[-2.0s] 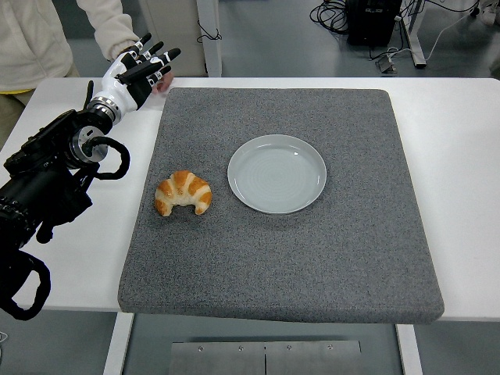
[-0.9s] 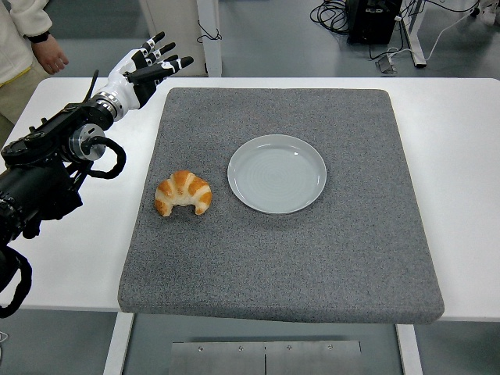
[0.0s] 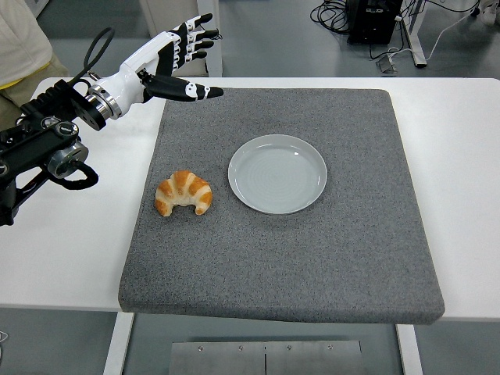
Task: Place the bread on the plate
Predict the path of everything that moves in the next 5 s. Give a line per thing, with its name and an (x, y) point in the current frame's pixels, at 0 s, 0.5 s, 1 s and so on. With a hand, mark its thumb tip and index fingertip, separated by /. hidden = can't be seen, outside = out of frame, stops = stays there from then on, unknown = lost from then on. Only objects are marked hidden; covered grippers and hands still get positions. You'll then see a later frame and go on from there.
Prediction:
golden croissant: (184, 191) (184, 191) (184, 191) (184, 191) (184, 191) (184, 191) (184, 191) (184, 191) (184, 191) (182, 180) (173, 140)
black and white robot hand: (223, 92)/(212, 16) (232, 140)/(233, 59) (209, 176)/(220, 100) (194, 198)/(214, 126) (183, 209)/(204, 141) (192, 209)/(211, 144) (195, 209)/(209, 143) (195, 209)/(210, 147) (195, 208)/(211, 160) (193, 196)/(207, 167) (183, 156)/(199, 131)

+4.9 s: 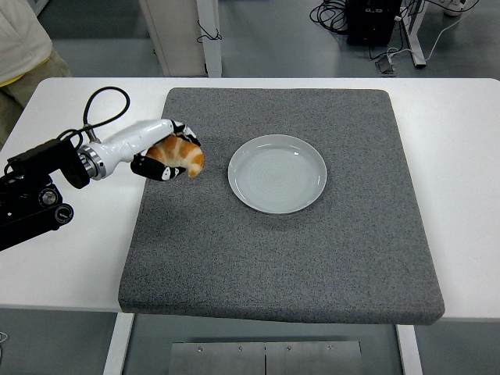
golden croissant: (175, 155) (166, 88) (179, 56) (227, 45) (289, 67) (313, 103) (315, 136) (297, 161) (291, 174) stops
black and white robot hand: (185, 170)/(200, 145) (177, 105)/(194, 78) (189, 75)/(210, 47) (236, 62)/(260, 35) (294, 84)/(319, 61) (315, 118)/(341, 98) (316, 148)/(340, 130) (298, 171)/(320, 155) (292, 184)/(313, 168) (289, 184)/(313, 156) (274, 161)/(301, 106)

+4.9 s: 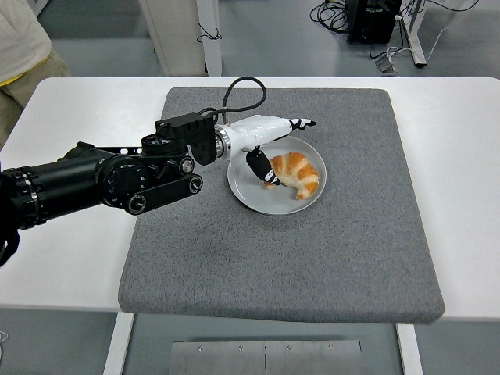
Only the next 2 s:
black and white robot hand: (279, 184)/(315, 123) (259, 95)/(261, 55) (234, 20)/(209, 0) (194, 0)/(163, 0) (173, 0)/(138, 0)

